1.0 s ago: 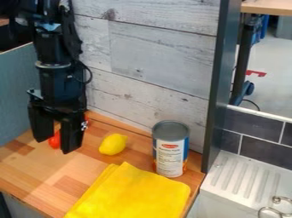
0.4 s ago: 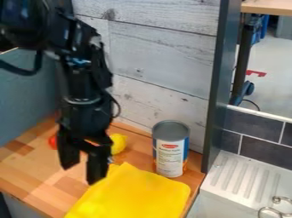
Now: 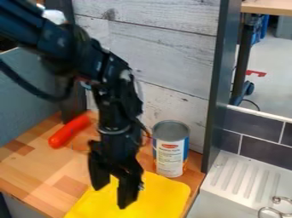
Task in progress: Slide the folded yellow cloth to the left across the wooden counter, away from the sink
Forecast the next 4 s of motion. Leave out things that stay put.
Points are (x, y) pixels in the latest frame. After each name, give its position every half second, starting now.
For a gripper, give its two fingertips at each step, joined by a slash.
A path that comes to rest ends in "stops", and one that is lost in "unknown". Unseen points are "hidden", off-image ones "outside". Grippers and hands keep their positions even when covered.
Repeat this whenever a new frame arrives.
folded yellow cloth: (130, 202) (130, 202) (129, 202) (116, 200) (93, 195) (80, 189) (58, 188) (60, 187) (65, 185)
black robot gripper: (100, 187)/(127, 206) (112, 201)/(138, 216) (108, 211)/(133, 216) (95, 209)/(118, 216) (74, 197)/(94, 216) (64, 190)/(83, 207) (39, 192)/(57, 208) (41, 187)/(60, 202) (46, 164)/(68, 179)

